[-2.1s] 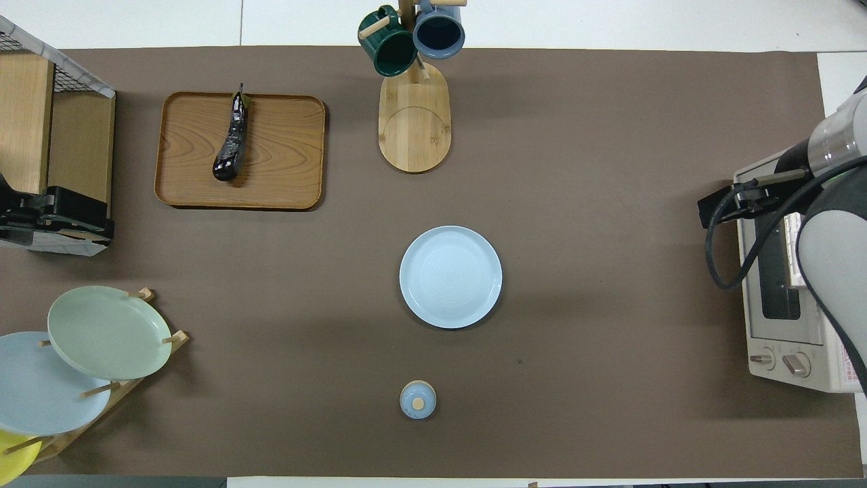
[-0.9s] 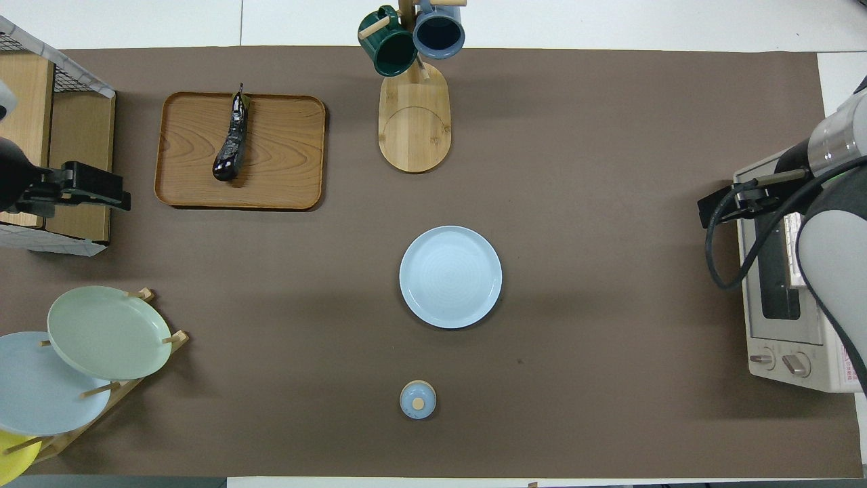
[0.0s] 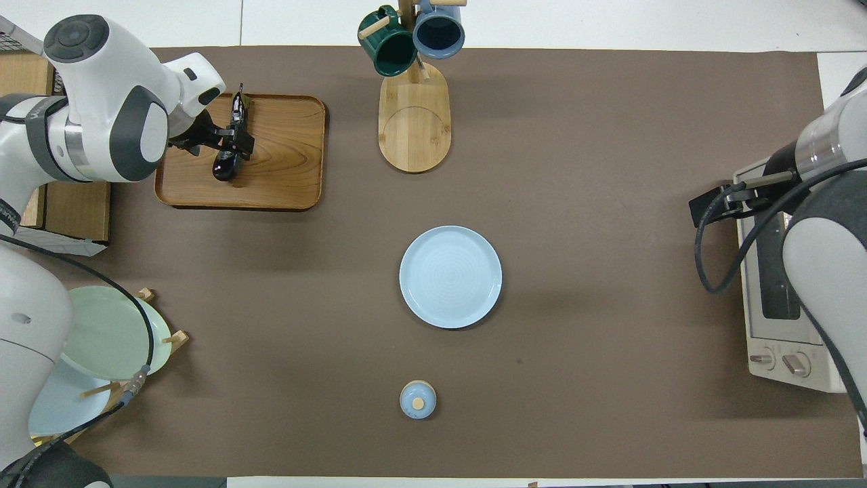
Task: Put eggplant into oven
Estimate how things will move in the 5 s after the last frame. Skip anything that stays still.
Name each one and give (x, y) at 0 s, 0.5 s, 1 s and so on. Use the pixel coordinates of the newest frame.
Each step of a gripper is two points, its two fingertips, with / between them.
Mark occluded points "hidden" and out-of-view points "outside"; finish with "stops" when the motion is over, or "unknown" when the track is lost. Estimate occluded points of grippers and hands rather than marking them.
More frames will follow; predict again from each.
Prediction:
dark purple eggplant: (232, 138) (232, 138) (232, 138) (219, 144) (246, 167) (348, 210) (433, 254) (439, 262) stops
oven door with glass window: (776, 248) (776, 248) (776, 248) (771, 248) (749, 249) (710, 252) (702, 255) stops
robot's left gripper: (243, 151)/(196, 148) (252, 161)/(208, 155) (247, 163)/(218, 158) (234, 166)/(213, 164) (249, 198)/(222, 199) (391, 245)/(366, 247) (453, 276)/(431, 278) (456, 281)/(432, 283) (433, 245)/(383, 255) (295, 186)/(239, 198) (188, 186)/(127, 193)
robot's right gripper: (771, 206)/(700, 218) (767, 223)/(740, 227) (795, 236)/(795, 236) (791, 240)/(791, 240) (725, 228)/(724, 228) (660, 227)/(659, 227) (635, 219)/(634, 219) (581, 195)/(579, 195) (539, 203)/(506, 207) (448, 247)/(405, 254) (405, 278)/(376, 285)

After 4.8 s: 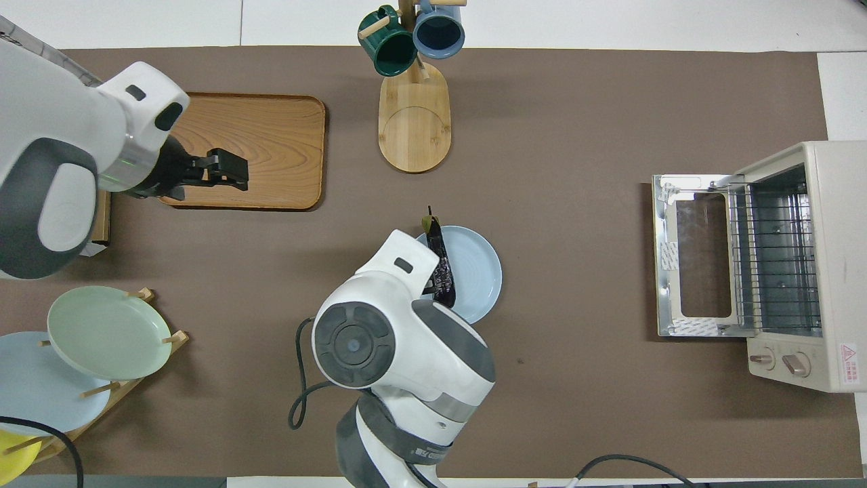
dark purple eggplant: (439, 262) (439, 262) (439, 261) (490, 231) (551, 210) (635, 216) (703, 222) (742, 234) (768, 254) (781, 260) (782, 262)
light blue plate: (450, 277) (450, 277) (450, 276) (497, 246) (557, 225) (651, 231) (725, 236) (762, 247) (782, 267) (797, 273) (800, 275)
robot's left gripper: (215, 181)/(156, 190) (157, 204)/(90, 210) (132, 225)/(59, 231) (134, 226)/(62, 232) (131, 224)/(58, 230) stops
robot's right gripper: (404, 283)/(371, 290) (409, 275)/(384, 281) (410, 283)/(397, 286) (431, 266)/(430, 267) (509, 225)/(507, 226) (596, 238)/(595, 238) (672, 246)/(671, 246) (718, 256)/(716, 256) (734, 278)/(732, 278) (753, 280)/(752, 281) (760, 273)/(737, 278)

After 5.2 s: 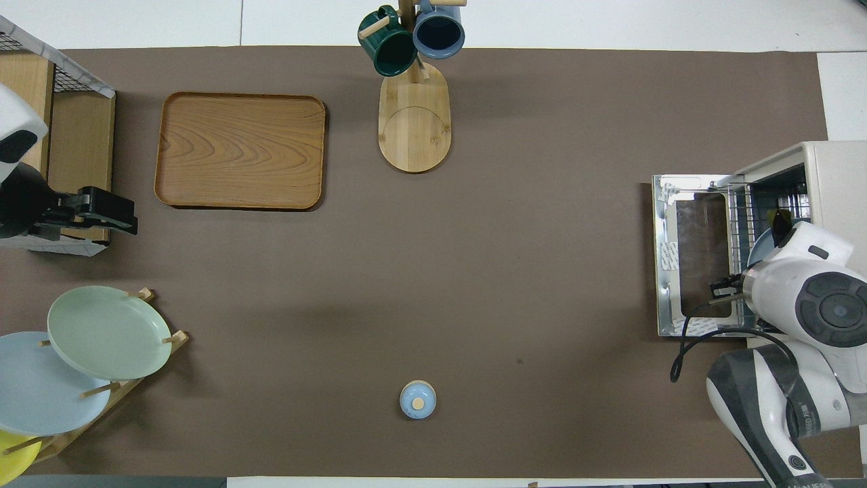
oven door with glass window: (702, 255) (702, 255) (702, 255) (702, 255) (725, 252) (753, 249) (771, 248) stops
robot's right gripper: (740, 259)/(710, 265) (640, 257)/(639, 257) (634, 267)/(633, 267) (650, 265)/(649, 265) (675, 245)/(675, 245) (775, 234)/(775, 234) (788, 243)/(777, 247) (771, 224)/(734, 238) (789, 202)/(723, 228) (825, 204)/(748, 227) (838, 222)/(757, 242)

